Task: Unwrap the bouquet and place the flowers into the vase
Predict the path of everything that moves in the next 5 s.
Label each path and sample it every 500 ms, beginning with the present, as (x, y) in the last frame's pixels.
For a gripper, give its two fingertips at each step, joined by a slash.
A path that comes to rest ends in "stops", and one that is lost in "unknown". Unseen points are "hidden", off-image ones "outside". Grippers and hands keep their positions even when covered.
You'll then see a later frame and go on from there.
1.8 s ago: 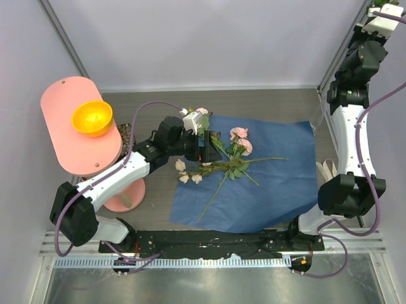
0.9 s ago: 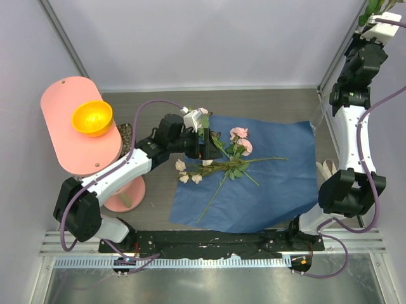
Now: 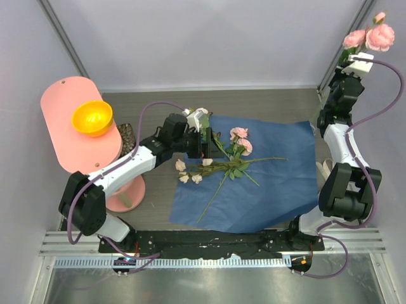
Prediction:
pink rose stem with bud: (357, 63) (354, 68) (353, 71) stops
cream rose spray: (225, 168) (225, 168) (225, 168) (226, 168) (231, 161) (240, 136) (245, 134) (242, 140) (279, 87) (331, 41) (347, 39)
robot's left gripper: (209, 156)/(223, 155) (211, 164)/(226, 155) (212, 177)/(222, 158) (211, 174)/(216, 155) (216, 162)/(218, 155) (232, 127)/(237, 122) (235, 130)/(241, 129) (236, 127)/(242, 127) (211, 110)/(229, 113) (222, 140)/(237, 143) (226, 144)/(240, 146)
robot's right gripper: (345, 66)/(351, 68) (341, 73)/(360, 83) (335, 91)/(350, 107) (286, 105)/(302, 114) (256, 120)/(274, 122) (247, 137)/(264, 134) (242, 145)/(256, 138) (237, 146)/(242, 144) (266, 107)/(267, 107) (346, 37)/(346, 37) (354, 32)/(354, 32)

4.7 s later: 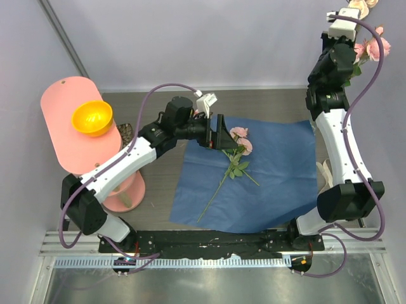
pink rose stem with bud: (353, 71) (353, 71) (353, 71) (357, 68) (351, 71) (344, 74) stops
cream rose spray: (346, 38) (348, 40) (350, 41) (347, 50) (345, 54) (344, 54) (341, 55) (334, 58) (330, 60) stops
clear glass vase: (320, 114) (320, 114) (320, 114) (319, 112) (313, 109) (310, 108) stops
robot's left gripper: (224, 143)/(238, 146) (227, 144)/(241, 146) (228, 144)/(242, 146) (228, 145)/(242, 146) (229, 146)/(242, 147) (229, 146)/(242, 147) (229, 146)/(243, 148) (230, 148)/(243, 149) (228, 155)/(242, 155) (225, 169)/(239, 173) (224, 174)/(227, 175)
robot's right gripper: (351, 33)/(351, 33) (358, 31)/(358, 31) (353, 35)/(353, 35) (351, 39)/(351, 39) (346, 48)/(346, 49) (343, 53)/(344, 53) (336, 60)/(338, 60) (319, 68)/(341, 75) (316, 80)/(337, 91) (285, 114)/(306, 123) (275, 131)/(294, 138)

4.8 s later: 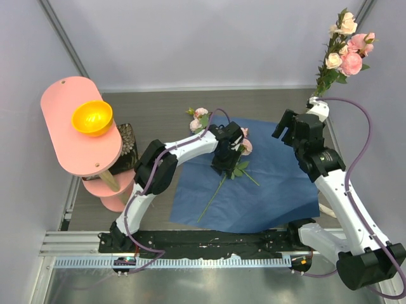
cream rose spray: (330, 60) (330, 60) (330, 60) (330, 60) (330, 60) (330, 60) (330, 60) (328, 61) (325, 64) (321, 67) (318, 68)
pink rose stem with bud: (230, 168) (230, 151) (222, 126) (225, 122) (222, 119) (320, 73) (365, 65) (368, 65) (364, 63) (361, 62) (358, 62)
robot's left gripper: (222, 175)/(230, 177) (227, 159)/(228, 159) (221, 141)/(221, 141) (225, 140)/(225, 140) (220, 139)/(224, 142) (209, 135)/(218, 142) (210, 146)/(221, 152) stops
robot's right gripper: (278, 127)/(298, 134) (249, 139)/(264, 140) (212, 152)/(219, 147) (211, 150)/(215, 146) (215, 150)/(216, 150) (284, 100)/(285, 100) (367, 70)/(368, 71) (354, 62)/(355, 63) (350, 62)/(351, 63) (344, 68)/(345, 68) (338, 75)/(339, 75)

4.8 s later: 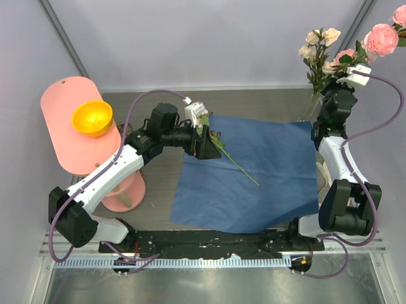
cream rose spray: (318, 68) (318, 68) (318, 68) (318, 68) (318, 69) (318, 70) (313, 74) (308, 77) (309, 78) (308, 72) (308, 72)
pink rose stem with bud: (359, 62) (354, 62) (355, 62) (356, 61) (357, 61) (359, 62) (354, 62) (345, 68) (338, 70) stops
robot's left gripper: (210, 149)/(221, 155) (210, 149)/(221, 155) (210, 149)/(221, 155) (210, 149)/(221, 155) (210, 149)/(221, 155) (210, 149)/(221, 155) (210, 149)/(221, 155) (210, 149)/(221, 155) (210, 149)/(221, 155) (211, 150)/(222, 155) (216, 153)/(231, 150)
robot's right gripper: (339, 73)/(340, 73) (332, 75)/(333, 75) (332, 75)/(333, 75) (334, 75)/(334, 75) (335, 74)/(335, 74) (335, 76)/(336, 76) (328, 83)/(329, 83) (325, 86)/(325, 86) (316, 96)/(320, 97) (311, 99)/(324, 103) (301, 113)/(318, 125)

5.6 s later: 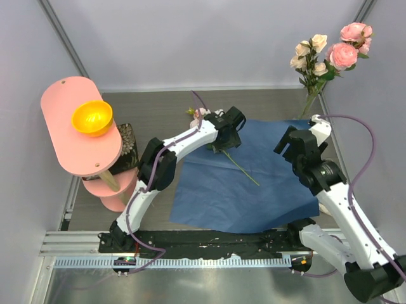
pale pink rose stem: (219, 143) (219, 144) (233, 124) (239, 122) (245, 121) (267, 108) (301, 86) (336, 64) (350, 54) (345, 54) (342, 55)
robot's left gripper: (222, 152)/(235, 147) (223, 153)/(225, 152) (231, 139)/(232, 139) (238, 145)/(239, 145) (238, 147)/(239, 147) (224, 138)/(235, 143) (215, 145)/(227, 152) stops
robot's right gripper: (282, 144)/(302, 153) (282, 147)/(302, 156) (256, 141)/(275, 144) (238, 129)/(250, 130) (239, 127)/(243, 128) (274, 109)/(274, 109) (365, 70)/(365, 70) (348, 54)/(348, 55) (339, 49)/(339, 49) (338, 47)/(338, 47) (342, 46)/(342, 46)

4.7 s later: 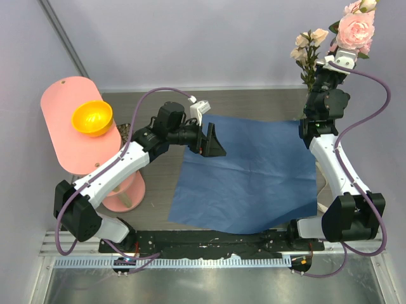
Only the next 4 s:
pink rose stem with bud: (339, 71) (339, 71) (339, 71) (339, 70) (337, 68) (333, 66) stops
cream rose spray: (308, 68) (308, 68) (308, 68) (309, 69) (312, 70) (315, 71) (315, 75) stops
pink rose stem with bud: (338, 68) (340, 69) (342, 70) (344, 71) (345, 69) stops
pale pink rose stem: (343, 54) (341, 56) (340, 57) (338, 60) (336, 66) (334, 72) (336, 78) stops
robot's right gripper: (341, 46)/(341, 46) (340, 47)/(341, 47) (338, 49)/(338, 49) (336, 54)/(336, 54) (328, 67)/(328, 67) (328, 77)/(329, 77) (323, 83)/(326, 85) (313, 92)/(331, 99) (309, 115)/(330, 129)

